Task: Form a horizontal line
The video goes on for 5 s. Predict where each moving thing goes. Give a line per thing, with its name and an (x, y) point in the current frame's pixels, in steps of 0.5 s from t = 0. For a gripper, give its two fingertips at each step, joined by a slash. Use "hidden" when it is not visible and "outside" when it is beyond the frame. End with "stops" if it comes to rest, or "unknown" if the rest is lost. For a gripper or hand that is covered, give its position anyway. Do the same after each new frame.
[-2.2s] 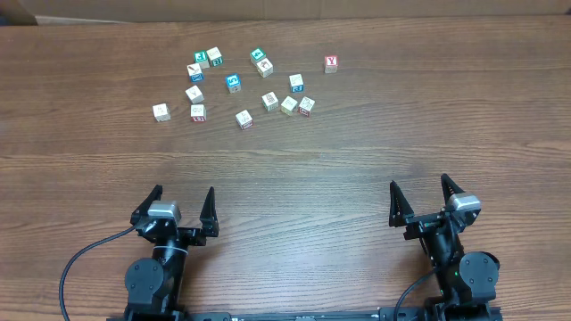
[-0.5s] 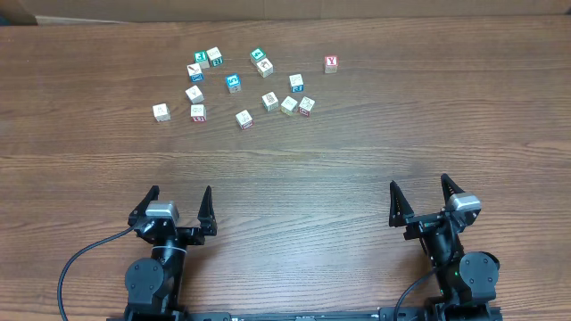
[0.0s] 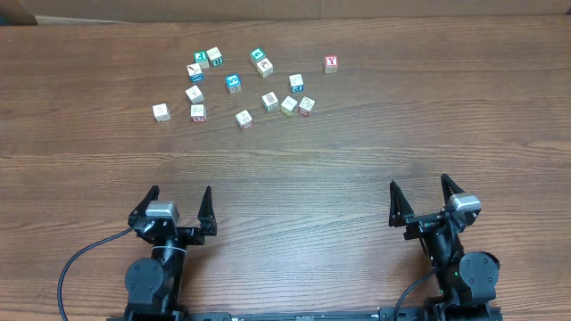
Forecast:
robot's left gripper: (158, 188)/(205, 189) (158, 188)/(205, 189) (158, 188)/(205, 189) (158, 188)/(205, 189) (160, 185)/(207, 187) (143, 175)/(204, 196) (110, 172)/(187, 199) (127, 93)/(198, 120) (159, 50)/(218, 69) (173, 54)/(226, 68) (183, 54)/(215, 62)

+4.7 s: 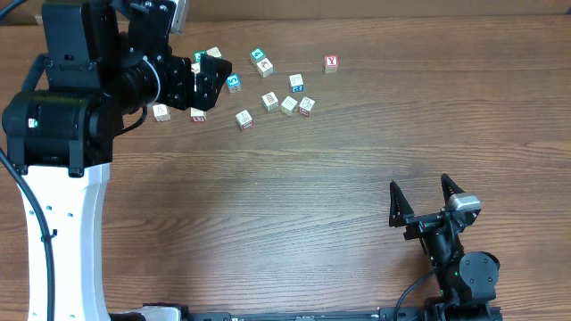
robot's left gripper: (173, 52)/(226, 66) (198, 57)/(203, 58) (203, 59)/(203, 59) (213, 70)/(213, 70) (210, 77)/(215, 77) (201, 74)/(213, 74) (197, 81)/(223, 78) (237, 93)/(262, 91) (255, 90)/(279, 87) (255, 96)/(277, 92) (260, 104)/(273, 101)

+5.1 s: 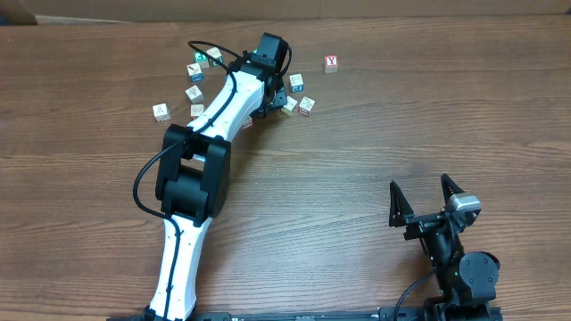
white block with pineapple picture: hidden hidden (266, 103) (265, 102) (260, 97) (239, 109) (210, 210) stops
robot's left gripper: (260, 104)/(273, 101) (255, 102)/(271, 99) (255, 99)/(270, 97) (258, 99)/(267, 98) (254, 82)/(265, 80) (222, 71)/(238, 68) (212, 118)/(233, 115) (199, 195)/(229, 190) (198, 212)/(227, 202) (193, 218)/(219, 205) (200, 216)/(215, 209)

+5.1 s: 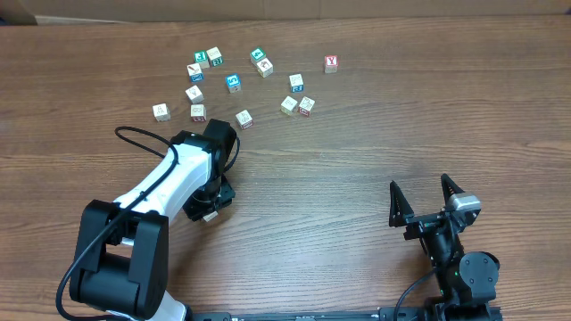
white block with pineapple picture: (210, 213) (211, 212) (214, 207) (240, 178) hidden hidden hidden hidden hidden hidden hidden
robot's left gripper: (199, 216)/(215, 209) (199, 220)/(215, 212) (209, 206)/(215, 204) (236, 176)/(243, 174) (256, 159)/(264, 158) (269, 162)/(277, 162) (261, 165)/(269, 165) (259, 163)/(266, 163) (258, 174)/(266, 174) (259, 175)/(267, 175) (258, 176)/(271, 175)

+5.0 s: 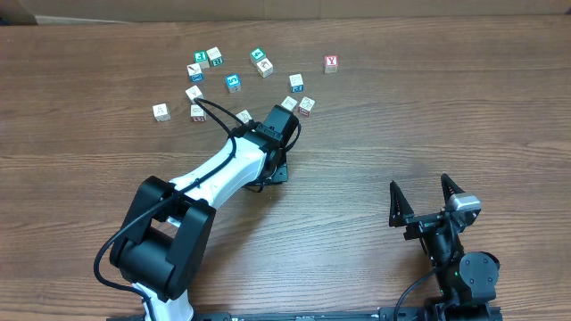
robot's left gripper: (258, 177)/(271, 176) (256, 182)/(267, 181) (252, 182)/(273, 180) (246, 112)/(271, 108) (238, 101)/(267, 104) (236, 113)/(255, 117) (242, 115)/(257, 118) stops

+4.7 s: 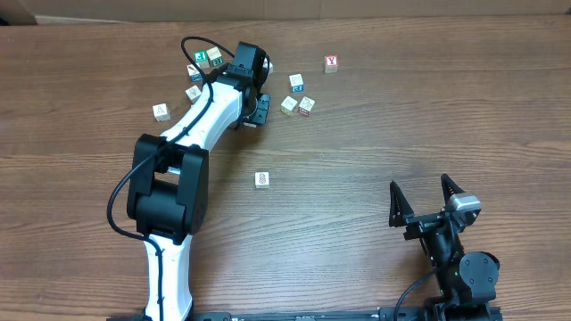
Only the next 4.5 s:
white block with red side: (250, 119) (250, 119) (250, 119) hidden hidden hidden hidden hidden hidden (212, 176)
robot's left gripper: (244, 111)/(259, 114) (243, 114)/(258, 117) (247, 113)/(258, 115) (247, 115)/(260, 117) (246, 115)/(261, 118) (247, 117)/(260, 119) (250, 117)/(257, 118) (245, 114)/(253, 115) (206, 129)/(215, 129) (204, 174)/(213, 173)

